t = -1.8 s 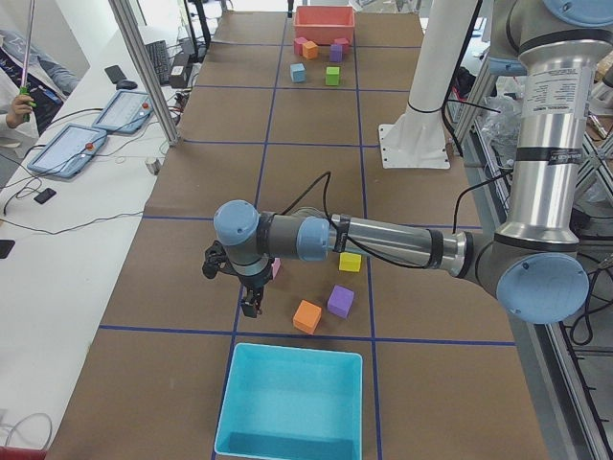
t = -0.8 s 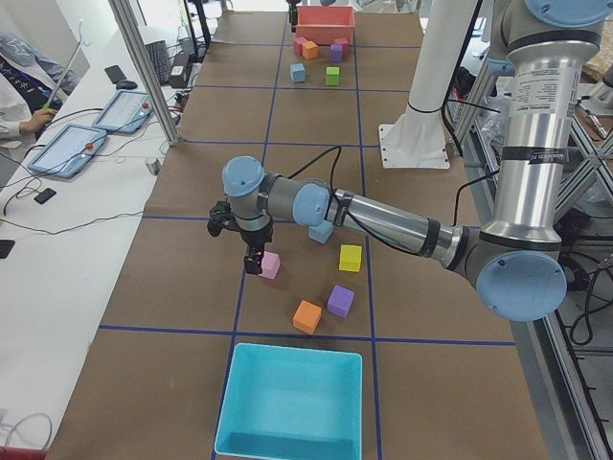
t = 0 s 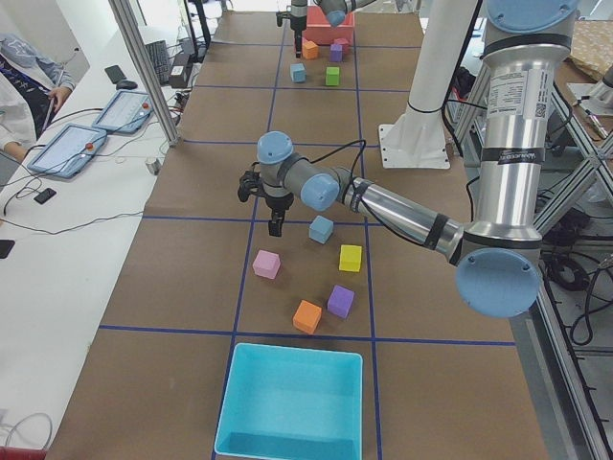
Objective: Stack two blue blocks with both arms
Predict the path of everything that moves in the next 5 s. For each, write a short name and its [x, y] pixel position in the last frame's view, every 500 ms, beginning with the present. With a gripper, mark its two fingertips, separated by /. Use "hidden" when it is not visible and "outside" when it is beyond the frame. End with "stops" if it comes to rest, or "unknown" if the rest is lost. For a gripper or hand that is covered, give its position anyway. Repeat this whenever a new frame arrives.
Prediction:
robot's left gripper: [278, 235]/[285, 211] [296, 229]/[302, 205] [302, 224]/[308, 202] [303, 223]/[309, 201] [307, 223]/[312, 200] [308, 223]/[314, 201] [310, 225]/[317, 203] [312, 227]/[319, 207] [313, 230]/[322, 210] stops
robot's right gripper: [297, 57]/[296, 49] [294, 65]/[293, 56] [293, 71]/[291, 61] [293, 73]/[291, 64] [295, 73]/[292, 64] [297, 73]/[293, 63] [297, 74]/[294, 64] [298, 77]/[295, 67] [298, 77]/[295, 70] stops

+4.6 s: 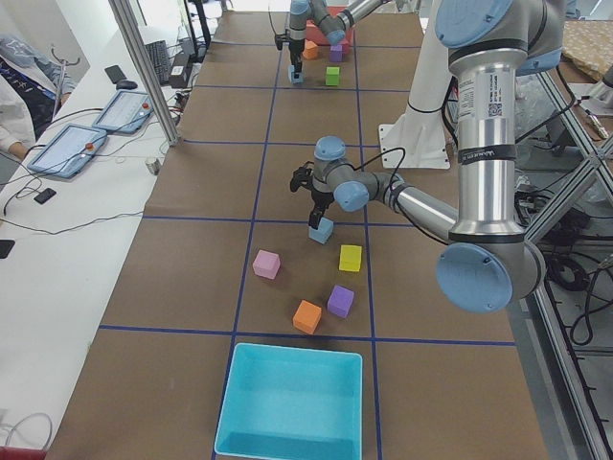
light blue block: [321, 229] [321, 229] [321, 229] [321, 229] [321, 229] [320, 230] [319, 230] [315, 219] [311, 207] [306, 194] [301, 180]
light blue block: [295, 74] [294, 77] [293, 81] [295, 87] [298, 97] [300, 106] [301, 115] [300, 119] [298, 123] hidden hidden
robot's left gripper: [315, 228]/[325, 209] [313, 228]/[324, 210] [311, 231]/[324, 214] [308, 233]/[321, 216] [308, 234]/[320, 217] [311, 235]/[319, 220] [312, 237]/[318, 224] [316, 229]/[321, 217] [305, 213]/[309, 201] [296, 193]/[300, 182] [294, 185]/[297, 174]
robot's right gripper: [296, 77]/[293, 71] [292, 77]/[290, 71] [292, 84]/[290, 77] [295, 95]/[294, 89] [297, 104]/[297, 96] [298, 112]/[299, 104] [300, 120]/[301, 112] [300, 127]/[301, 118] [297, 130]/[298, 121] [291, 133]/[292, 123] [288, 138]/[288, 129]

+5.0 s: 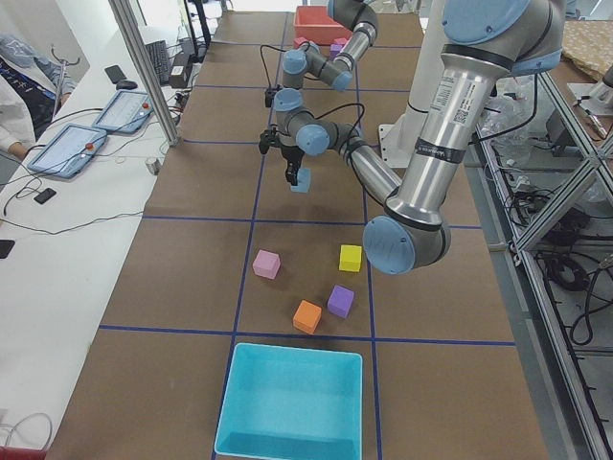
light blue block: [301, 180] [297, 171] [293, 162] [289, 153] [287, 141] [284, 129] stops
robot's left gripper: [294, 185]/[297, 175] [294, 182]/[297, 171] [290, 174]/[293, 163] [284, 159]/[286, 149] [276, 140]/[277, 130] [278, 132]/[279, 123] [280, 131]/[281, 122] [283, 132]/[283, 123] [283, 132]/[284, 123] [282, 132]/[283, 121] [279, 132]/[280, 117]
robot's right gripper: [288, 138]/[289, 129] [287, 141]/[288, 131] [285, 135]/[286, 122] [278, 112]/[279, 101] [271, 102]/[272, 92] stops

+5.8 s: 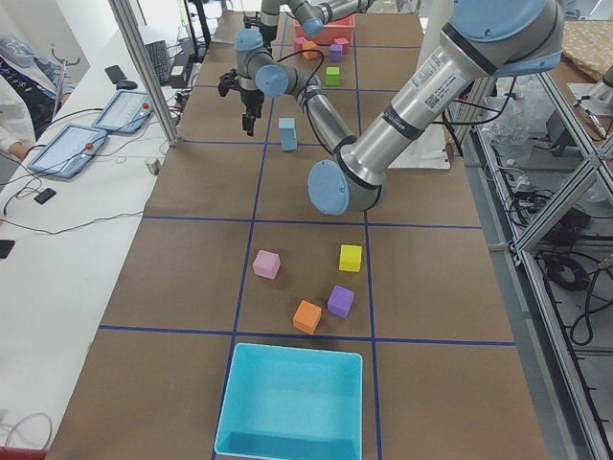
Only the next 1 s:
robot's left gripper: [243, 142]/[253, 125] [209, 187]/[227, 168] [199, 271]/[219, 243]
robot's right gripper: [261, 61]/[259, 50] [267, 37]/[267, 27] [288, 15]/[290, 7]

